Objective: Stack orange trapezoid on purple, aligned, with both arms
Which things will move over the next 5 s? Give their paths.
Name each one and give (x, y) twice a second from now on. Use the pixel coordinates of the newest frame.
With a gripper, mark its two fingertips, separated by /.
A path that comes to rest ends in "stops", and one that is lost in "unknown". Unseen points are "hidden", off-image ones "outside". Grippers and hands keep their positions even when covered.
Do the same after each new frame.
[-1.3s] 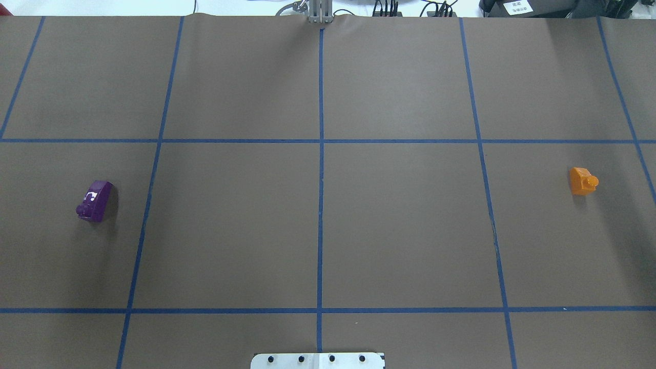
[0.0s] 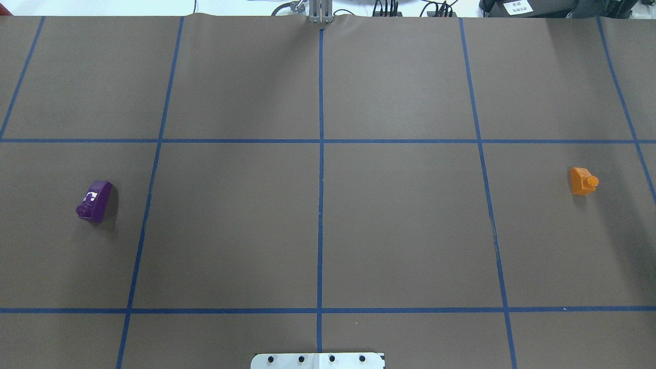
purple trapezoid block: (94, 201) (94, 201) (94, 201) (94, 201) (99, 200) (150, 190) (249, 175) (313, 168) (322, 167) stops
robot's left gripper: outside (10, 167)/(52, 168) (61, 200)/(101, 200) (77, 208)/(112, 209) (91, 210)/(105, 210) (131, 202)/(145, 205) (239, 184)/(252, 190) (307, 172)/(320, 177) (311, 169)/(323, 176) (308, 170)/(319, 177) (301, 156)/(328, 171)

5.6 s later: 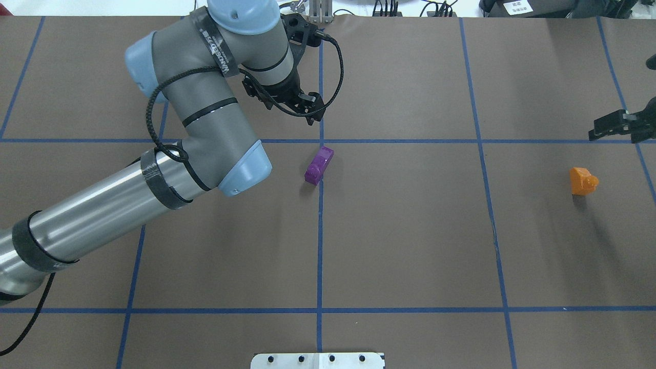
orange trapezoid block: (583, 181) (583, 181) (583, 181) (583, 181) (583, 181) (582, 181) (582, 163) (533, 126) (449, 109) (400, 125) (351, 140)
robot's left gripper: (273, 107)/(310, 122) (252, 100)/(292, 114) (250, 98)/(289, 113) (247, 97)/(287, 111) (247, 97)/(287, 111) (247, 97)/(287, 111) (224, 93)/(264, 107) (150, 78)/(187, 96) (44, 66)/(80, 90) outside/(17, 99) outside/(8, 104)
robot's right gripper: (591, 136)/(630, 138) (567, 160)/(604, 162) (567, 172)/(603, 174) (561, 180)/(597, 181) (565, 183)/(594, 185) (569, 186)/(586, 186) (571, 169)/(583, 171) (526, 128)/(539, 132) (428, 112)/(443, 116) (340, 136)/(355, 142) (314, 149)/(328, 155)

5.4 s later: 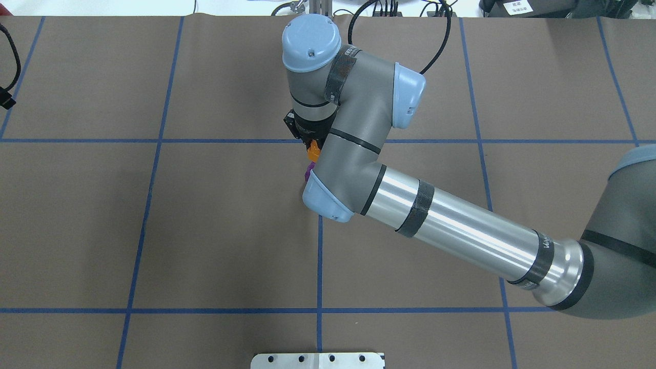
orange trapezoid block: (317, 151) (314, 156) stops
robot's left gripper: outside/(8, 104) outside/(8, 105) outside/(8, 106) outside/(8, 106) outside/(8, 106) outside/(8, 107) outside/(8, 107) outside/(8, 107) outside/(9, 106) outside/(1, 102) outside
robot's right gripper: (312, 151)/(325, 157) (310, 161)/(321, 168) (309, 160)/(321, 167) (307, 161)/(319, 168) (308, 164)/(319, 170) (309, 164)/(321, 170) (308, 165)/(319, 171) (307, 165)/(319, 171) (298, 157)/(325, 172) (297, 127)/(333, 146) (399, 102)/(441, 112)

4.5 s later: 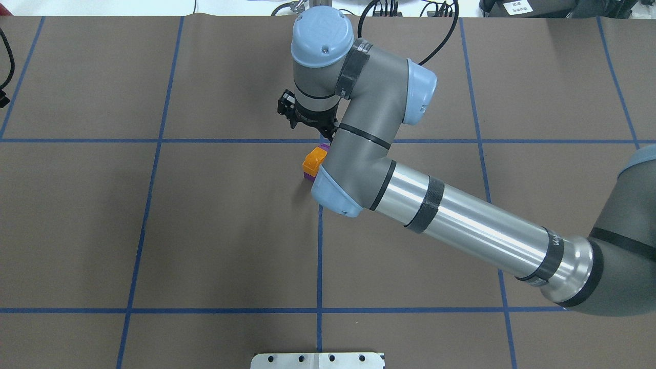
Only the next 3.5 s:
robot's left gripper: outside/(0, 102) outside outside outside outside outside stops
robot's right gripper: (298, 126)/(333, 145) (403, 101)/(444, 112) (573, 119)/(617, 122) outside outside outside outside outside

